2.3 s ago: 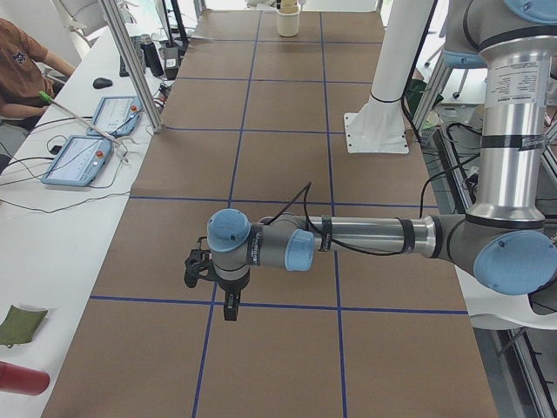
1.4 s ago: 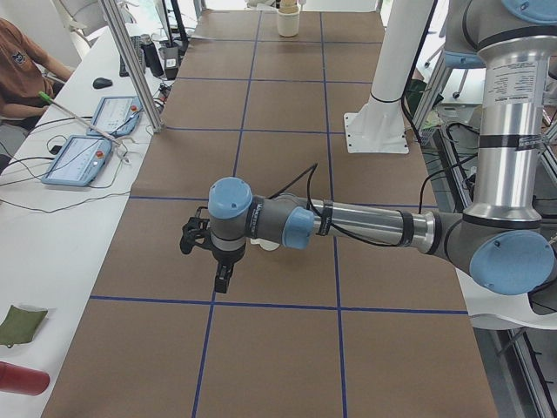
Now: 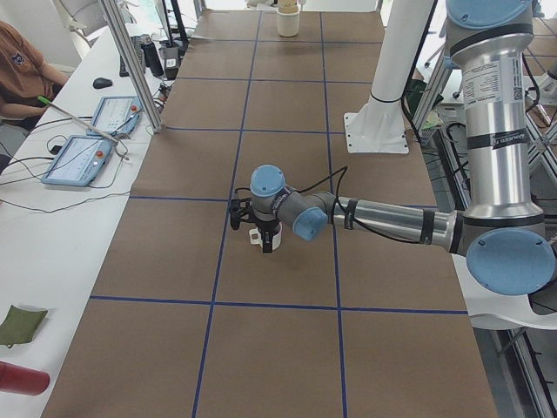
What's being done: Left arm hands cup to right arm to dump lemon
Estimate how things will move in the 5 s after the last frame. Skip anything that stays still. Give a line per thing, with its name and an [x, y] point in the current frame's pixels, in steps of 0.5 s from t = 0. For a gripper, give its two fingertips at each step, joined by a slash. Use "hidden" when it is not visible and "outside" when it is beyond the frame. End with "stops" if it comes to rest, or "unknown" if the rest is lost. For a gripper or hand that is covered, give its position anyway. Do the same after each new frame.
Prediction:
white mug: [267, 236] [267, 236] [267, 236] [267, 236] [255, 217] [240, 194] [231, 172] [227, 150] [222, 127] [229, 113] [239, 105]
robot's left gripper: [266, 249]/[266, 224] [271, 249]/[271, 225] [270, 251]/[270, 228] [270, 249]/[270, 237] [269, 232]/[269, 232] [247, 206]/[247, 205] [226, 172]/[226, 171] [223, 147]/[222, 146] [228, 125]/[227, 124] [234, 111]/[234, 111] [244, 101]/[244, 101]
robot's right gripper: [275, 6]/outside [274, 5]/outside [274, 5]/outside [275, 5]/outside [268, 3]/outside [250, 5]/outside [237, 27]/[233, 20] [238, 49]/[232, 41] [256, 81]/[247, 71] [262, 90]/[253, 80] [262, 92]/[253, 81]

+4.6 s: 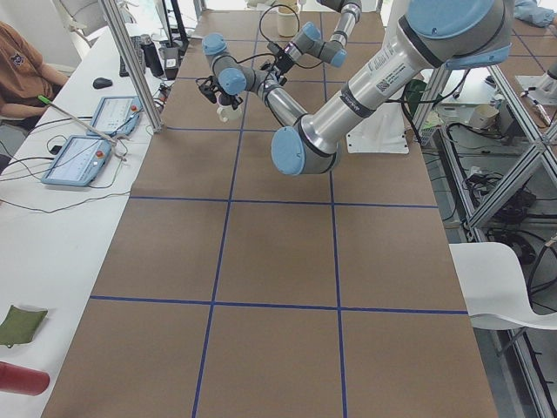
white mug: [230, 111] [241, 104] [252, 98] [256, 96] [261, 93] [260, 88] [257, 81] [254, 74] [248, 48] [256, 32] [269, 20]
robot's left gripper: [235, 109]/[235, 109] [246, 100]/[246, 100] [255, 97]/[255, 96] [263, 94]/[262, 93] [267, 91]/[267, 90] [267, 89]/[267, 88] [267, 87]/[258, 75] [247, 90]/[236, 74] [230, 103]/[219, 86] [226, 117]/[217, 98] [227, 117]/[218, 97]
robot's right gripper: [262, 91]/[253, 80] [262, 92]/[253, 81] [262, 93]/[254, 82] [262, 94]/[253, 83] [262, 95]/[253, 83] [262, 97]/[255, 87] [263, 97]/[255, 87] [255, 87]/[248, 76] [245, 63]/[241, 51] [259, 35]/[256, 25] [273, 25]/[272, 20]

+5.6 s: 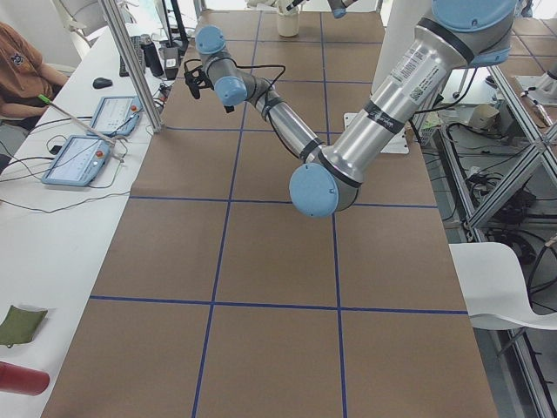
robot's right gripper: [287, 10]/[286, 10] [291, 6]/[291, 11] [289, 2]/[291, 11] outside/[289, 10] outside/[286, 6] outside/[286, 1] stops

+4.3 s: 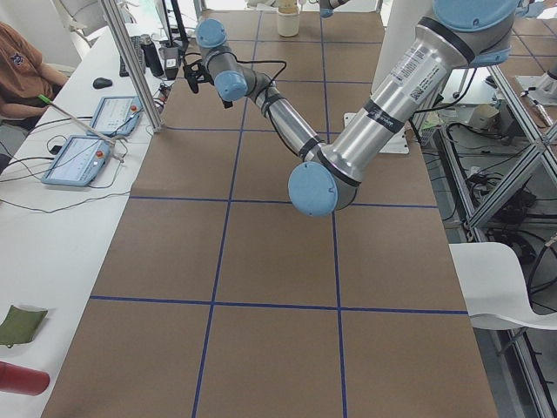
white mug: [287, 3] [287, 3] [287, 3] [287, 3] [287, 3] hidden hidden [221, 5] [223, 19] [227, 44] hidden
robot's left gripper: [227, 107]/[218, 86] [227, 107]/[219, 86] [228, 107]/[219, 86] [228, 108]/[220, 87] [229, 109]/[221, 88] [228, 111]/[220, 91] [226, 114]/[218, 93] [226, 117]/[219, 96] [226, 117]/[219, 96] [233, 114]/[226, 93] [236, 112]/[230, 92]
robot's right gripper: outside outside outside/[285, 1] outside/[284, 4] outside/[279, 2] outside outside [223, 7]/outside [216, 41]/[215, 29] [219, 57]/[217, 42] [226, 69]/[224, 53]

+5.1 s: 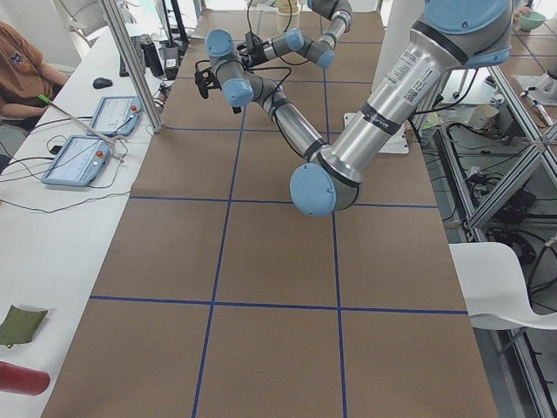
robot's left gripper: [237, 112]/[231, 92] [238, 108]/[232, 88] [240, 92]/[235, 71] [238, 84]/[233, 64] [234, 87]/[230, 69] [239, 88]/[236, 72] [241, 86]/[239, 74] [242, 85]/[240, 77] stops
robot's right gripper: [228, 73]/[226, 57] [230, 79]/[228, 63] [231, 80]/[229, 64] stops

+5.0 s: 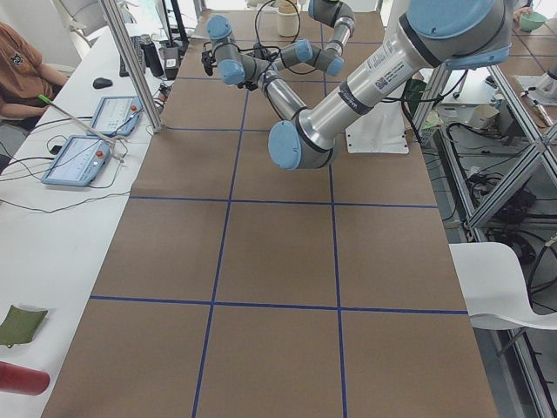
white mug: [231, 77] [223, 76] [195, 89] [173, 115] [172, 148] [183, 180] [202, 201] [226, 212] [251, 224] [261, 231] [263, 233]
robot's left gripper: [240, 82]/[240, 81] [228, 80]/[228, 79] [201, 88]/[201, 87] [174, 118]/[174, 117] [166, 157]/[166, 156] [179, 190]/[179, 189] [205, 216]/[205, 214] [236, 225]/[236, 224] [255, 231]/[255, 230] [261, 234]/[261, 233] [261, 237]/[263, 225]
robot's right gripper: [234, 83]/[232, 64] [234, 83]/[232, 64] [233, 80]/[230, 62] [214, 61]/[213, 48] [207, 43]/[208, 37] [213, 32]/[216, 28] [226, 22]/[229, 17] [246, 17]/[247, 10] [258, 16]/[258, 9] [263, 14]/[262, 7] [265, 14]/[264, 7]

